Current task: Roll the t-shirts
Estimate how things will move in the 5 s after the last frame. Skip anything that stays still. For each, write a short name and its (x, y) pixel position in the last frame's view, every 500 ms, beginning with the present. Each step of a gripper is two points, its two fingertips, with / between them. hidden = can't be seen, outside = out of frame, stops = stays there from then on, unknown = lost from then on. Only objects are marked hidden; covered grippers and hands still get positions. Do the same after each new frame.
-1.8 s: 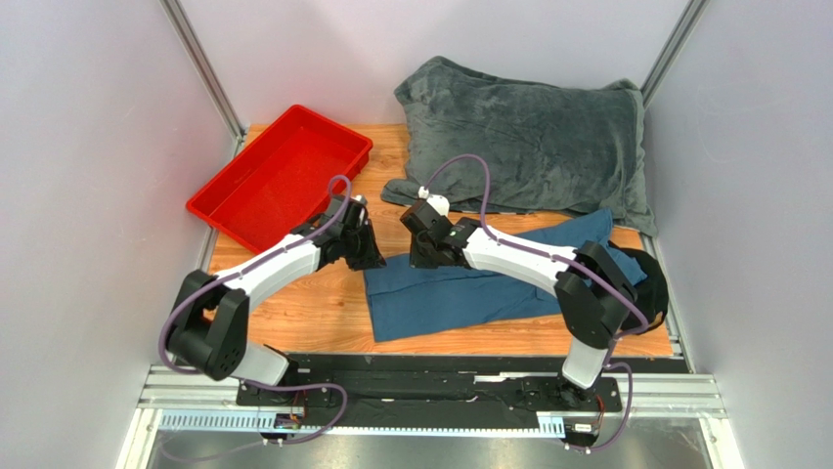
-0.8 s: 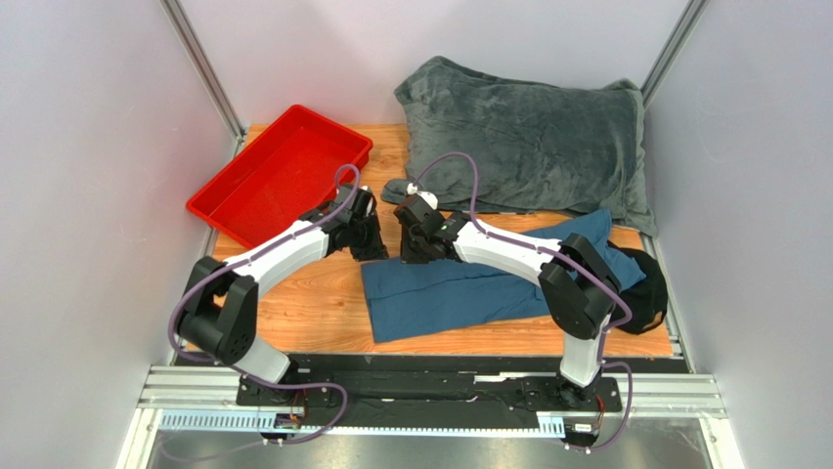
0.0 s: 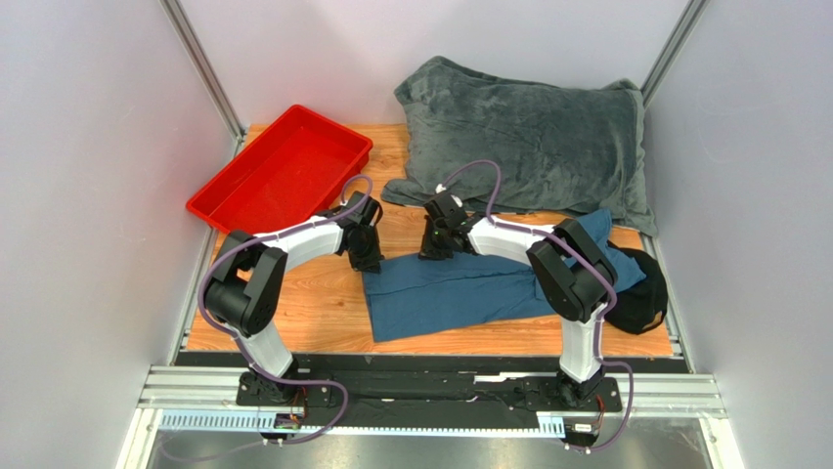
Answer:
robot's left gripper: (378, 270)/(378, 270) (378, 269)/(378, 269) (354, 249)/(363, 245) (360, 270)/(373, 264) (361, 274)/(370, 270) (360, 274)/(369, 271) (359, 274)/(367, 270) (358, 273)/(366, 269) (359, 271)/(364, 269) (366, 264)/(366, 264) (385, 251)/(385, 251)
robot's right gripper: (422, 254)/(422, 254) (466, 249)/(466, 249) (455, 253)/(457, 253) (372, 321)/(385, 315) (375, 336)/(387, 330) (373, 335)/(383, 329) (372, 337)/(380, 332) (380, 326)/(380, 325) (379, 323)/(379, 322) (382, 320)/(382, 320) (402, 316)/(402, 316)

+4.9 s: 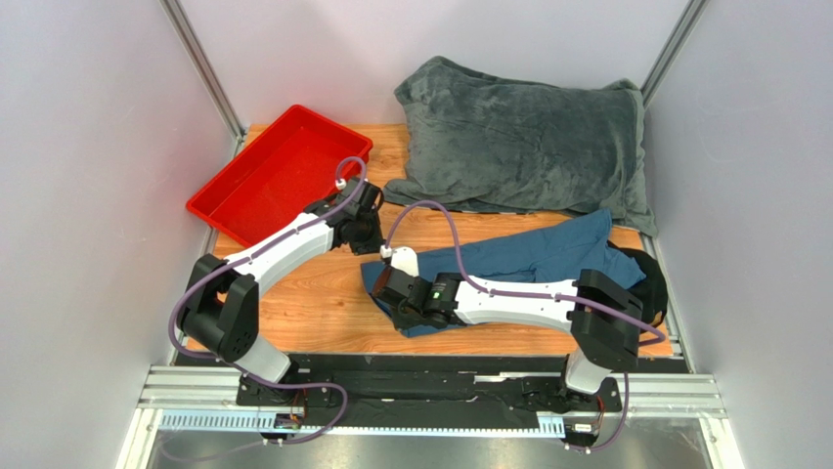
robot's left gripper: (382, 250)/(382, 250) (360, 264)/(367, 261) (362, 274)/(373, 269) (359, 272)/(371, 267) (361, 277)/(372, 272) (374, 269)/(374, 269) (391, 258)/(391, 258) (413, 259)/(413, 259) (419, 259)/(429, 260) (422, 257)/(435, 257) (403, 253)/(411, 253)
robot's right gripper: (398, 317)/(398, 317) (402, 314)/(402, 314) (403, 316)/(403, 316) (409, 319)/(409, 319) (410, 319)/(410, 319) (410, 318)/(410, 318) (429, 321)/(429, 321) (442, 324)/(442, 324) (445, 300)/(455, 301) (440, 274)/(448, 274) (432, 277)/(442, 277)

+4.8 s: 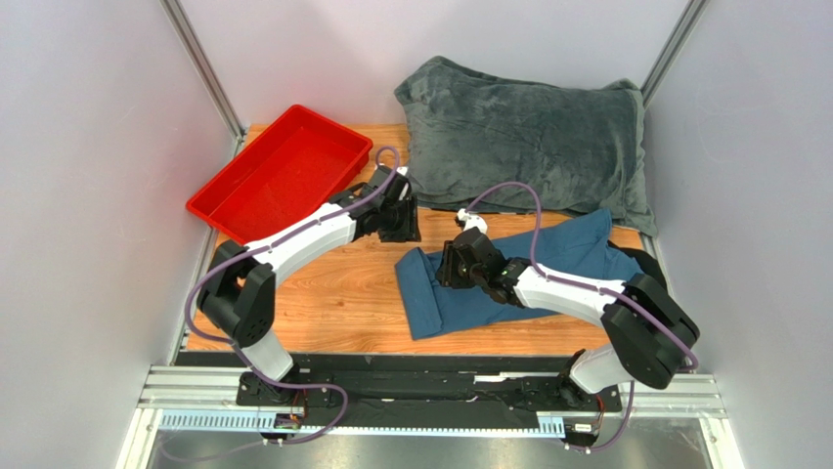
robot's left gripper: (408, 240)/(421, 240) (399, 272)/(403, 272) (406, 270)/(409, 270) (412, 269)/(415, 269) (412, 271)/(414, 271) (413, 269)/(415, 269) (413, 268)/(415, 268) (411, 266)/(417, 265) (417, 277)/(417, 277) stops
robot's right gripper: (437, 275)/(446, 275) (430, 278)/(439, 277) (434, 276)/(434, 276) (436, 287)/(436, 287) (440, 291)/(449, 291) (435, 324)/(442, 323) (441, 332)/(441, 332) (443, 335)/(443, 335) (439, 332)/(447, 331) (431, 316)/(436, 315) (422, 309)/(423, 309)

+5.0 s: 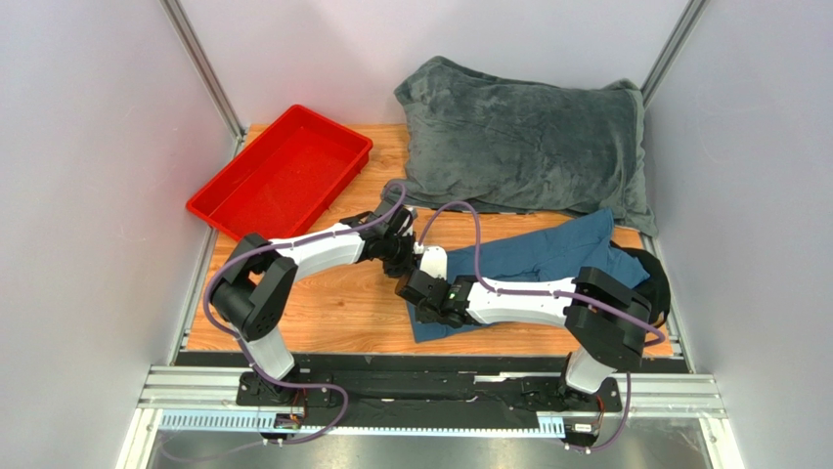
robot's left gripper: (421, 281)/(421, 281) (424, 288)/(424, 288) (423, 292)/(423, 292) (421, 281)/(424, 281) (394, 266)/(405, 264) (398, 280)/(408, 278) (401, 279)/(410, 277) (410, 279)/(415, 278) (404, 284)/(406, 283) (400, 291)/(401, 290) (398, 292)/(399, 292)
robot's right gripper: (421, 310)/(422, 310) (424, 310)/(424, 310) (432, 329)/(432, 329) (434, 328)/(434, 328) (407, 315)/(415, 313) (410, 320)/(424, 315) (419, 301)/(436, 296) (421, 308)/(437, 304) (411, 320)/(426, 314) (399, 317)/(414, 309) (396, 312)/(411, 305)

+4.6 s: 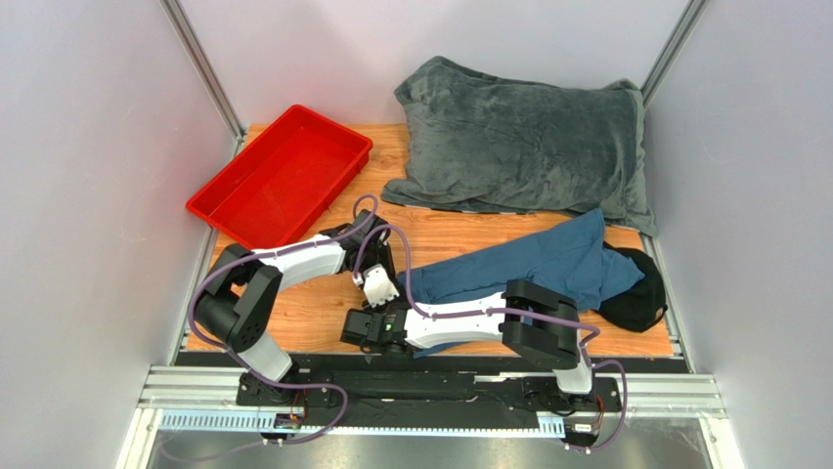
robot's left gripper: (399, 292)/(401, 291) (398, 292)/(399, 291) (398, 291)/(399, 291) (400, 287)/(403, 287) (398, 282)/(408, 279) (396, 280)/(408, 278) (397, 287)/(409, 284) (408, 275)/(408, 275) (404, 278)/(404, 278) stops
robot's right gripper: (395, 315)/(411, 307) (398, 313)/(413, 306) (401, 310)/(413, 305) (410, 308)/(412, 307) (413, 309)/(415, 309) (414, 310)/(416, 310) (414, 310)/(415, 310) (415, 310)/(416, 310) (410, 310)/(424, 307) (401, 305)/(416, 299) (397, 305)/(413, 298)

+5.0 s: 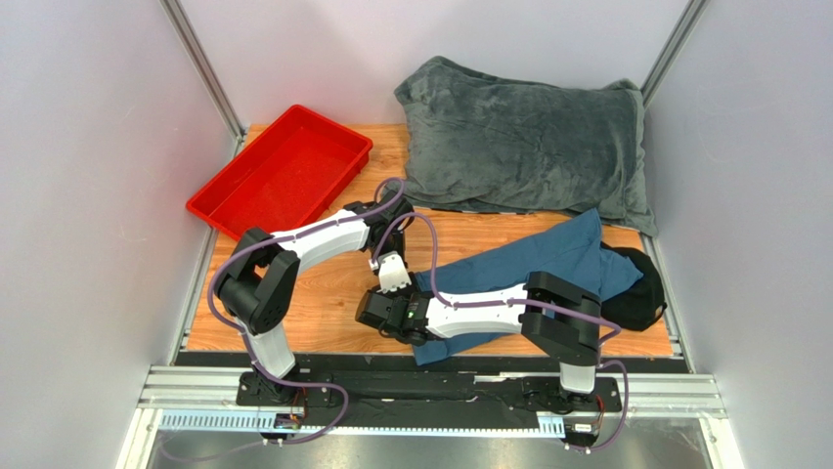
robot's left gripper: (401, 282)/(401, 282) (401, 280)/(401, 280) (401, 279)/(401, 279) (395, 261)/(404, 259) (412, 283)/(412, 283) (423, 287)/(423, 287) (422, 286)/(422, 286) (422, 286)/(422, 286) (422, 286)/(422, 286) (422, 286)/(422, 286) (425, 276)/(425, 276)
robot's right gripper: (397, 305)/(414, 298) (402, 304)/(411, 301) (412, 302)/(415, 302) (418, 302)/(419, 302) (417, 301)/(419, 301) (418, 300)/(421, 302) (422, 303)/(433, 306) (423, 321)/(442, 322) (424, 335)/(439, 333) (440, 342)/(442, 342) (433, 331)/(435, 332)

